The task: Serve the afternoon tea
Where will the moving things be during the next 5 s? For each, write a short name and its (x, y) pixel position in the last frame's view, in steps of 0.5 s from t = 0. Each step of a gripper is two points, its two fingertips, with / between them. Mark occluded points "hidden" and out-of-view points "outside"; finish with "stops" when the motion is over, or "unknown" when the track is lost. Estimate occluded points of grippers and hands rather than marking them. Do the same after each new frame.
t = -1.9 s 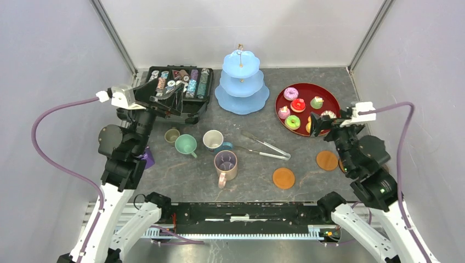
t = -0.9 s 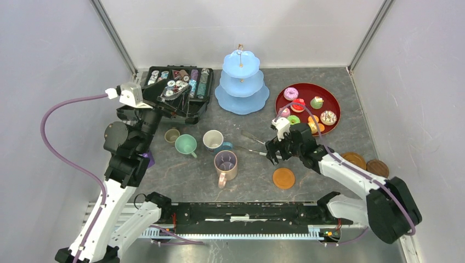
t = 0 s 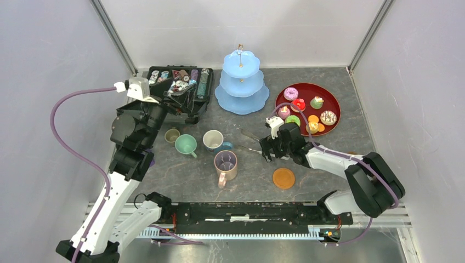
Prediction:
metal tongs: (264, 146) (257, 142) (255, 142) (255, 141) (256, 142) (256, 142) (256, 142) (255, 140) (253, 139) (254, 142) (259, 143)
robot's left gripper: (174, 78)/(196, 83) (190, 55)/(211, 61) (188, 73)/(210, 78) (187, 73)/(209, 79) (188, 74)/(211, 81) (187, 74)/(210, 80) (182, 72)/(205, 78) (183, 72)/(205, 78) (181, 72)/(204, 78) (181, 72)/(204, 78) (189, 72)/(212, 77)
robot's right gripper: (262, 154)/(277, 145) (254, 145)/(269, 141) (250, 149)/(267, 146) (256, 152)/(268, 151) (250, 156)/(268, 151) (251, 148)/(268, 140) (246, 148)/(262, 139) (250, 151)/(264, 143) (246, 149)/(260, 139) (249, 148)/(258, 142) (256, 150)/(263, 145)

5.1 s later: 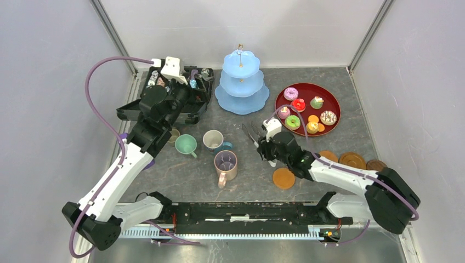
metal tongs: (260, 142) (286, 132) (305, 127) (305, 129) (303, 131) (301, 133) (299, 134) (300, 134) (303, 131) (294, 125) (280, 116)
green donut: (292, 122) hidden (292, 122) (292, 122) (292, 122) (292, 122) (292, 121) (293, 121) (296, 119) (286, 111) (272, 103)
robot's left gripper: (190, 73)/(213, 77) (186, 81)/(209, 86) (188, 81)/(212, 86) (184, 96)/(208, 101) (184, 97)/(208, 103) (185, 97)/(208, 103) (185, 97)/(208, 103) (186, 97)/(209, 104) (189, 94)/(212, 99) (187, 97)/(210, 101) (185, 100)/(208, 105)
robot's right gripper: (258, 149)/(265, 145) (280, 134)/(288, 131) (301, 129)/(310, 128) (301, 130)/(311, 129) (299, 132)/(310, 130) (297, 134)/(308, 132) (296, 136)/(307, 134) (297, 136)/(307, 134) (300, 133)/(310, 131) (292, 123)/(300, 121) (271, 120)/(279, 117)

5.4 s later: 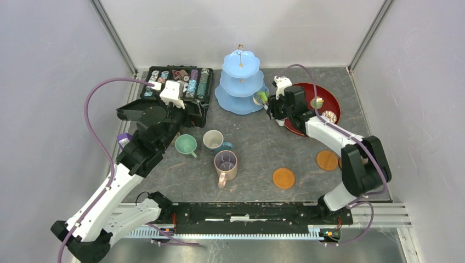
metal tongs: (270, 109) (267, 103) (264, 98) (264, 98) (267, 102) (269, 106) (278, 115) (292, 123) (298, 127) (294, 126) (294, 124)
green donut: (261, 97) (260, 92) hidden hidden (259, 88) stops
robot's left gripper: (184, 100)/(207, 105) (185, 100)/(208, 105) (186, 100)/(208, 106) (186, 100)/(209, 106) (187, 101)/(209, 106) (188, 101)/(210, 107) (188, 102)/(211, 107) (191, 98)/(214, 104) (194, 104)/(216, 109) stops
robot's right gripper: (268, 111)/(276, 108) (265, 105)/(272, 102) (261, 98)/(269, 95) (261, 99)/(271, 96) (263, 104)/(274, 100) (264, 110)/(274, 106) (269, 117)/(279, 114) (295, 123)/(305, 121) (293, 132)/(304, 130) (290, 129)/(300, 127) (290, 127)/(298, 125)

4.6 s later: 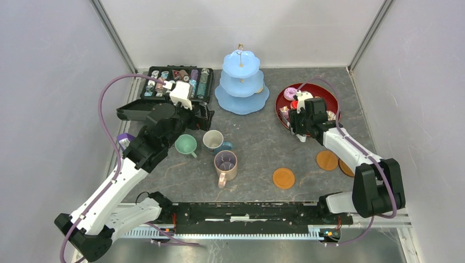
metal tongs: (294, 125) (294, 124) (296, 118) (281, 115) (283, 120) (278, 121) stops
pink cupcake: (284, 112) (285, 111) (288, 103) (271, 106) (266, 109) (266, 109) (268, 108) stops
robot's right gripper: (290, 128)/(300, 126) (290, 127)/(298, 125) (293, 121)/(301, 119) (275, 114)/(282, 112) (280, 122)/(286, 120) (274, 120)/(281, 120) (274, 123)/(283, 123) (272, 126)/(281, 126) (274, 124)/(281, 123) (274, 121)/(282, 119) (272, 121)/(281, 119)

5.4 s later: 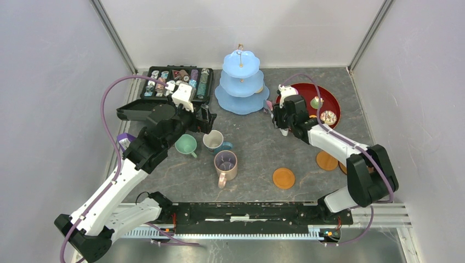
metal tongs: (277, 118) (278, 121) (280, 123) (281, 125) (281, 126) (281, 126) (275, 117) (268, 109) (264, 112) stops
pink cupcake: (268, 106) (269, 109) (270, 111) (271, 112) (271, 112) (271, 112) (264, 102) (256, 95) (249, 100) (246, 100) (244, 100)
robot's right gripper: (273, 120)/(281, 118) (268, 111)/(275, 108) (274, 124)/(281, 121) (276, 131)/(286, 126) (276, 131)/(285, 127) (279, 129)/(285, 126) (272, 121)/(278, 118) (265, 111)/(271, 111) (263, 113)/(267, 114) (262, 112)/(267, 114) (265, 113)/(271, 114)

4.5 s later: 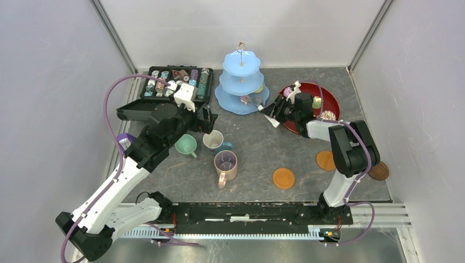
metal tongs: (264, 111) (267, 112) (287, 118) (292, 120) (296, 121) (296, 121) (296, 119) (296, 117) (299, 121) (303, 126) (306, 126)
red fruit tart: hidden hidden (298, 104) (297, 103) (298, 102) hidden hidden hidden hidden (300, 112) (303, 113)
robot's left gripper: (196, 107)/(217, 115) (197, 108)/(217, 115) (197, 107)/(218, 115) (197, 86)/(219, 94) (198, 98)/(219, 105) (199, 100)/(220, 107) (202, 101)/(222, 108) (203, 101)/(223, 109) stops
robot's right gripper: (262, 111)/(267, 114) (265, 113)/(272, 115) (284, 119)/(294, 118) (301, 111)/(314, 111) (298, 116)/(314, 115) (293, 128)/(310, 126) (292, 128)/(305, 127) (291, 125)/(301, 125) (296, 136)/(304, 136) (299, 137)/(308, 136) (302, 133)/(311, 133)

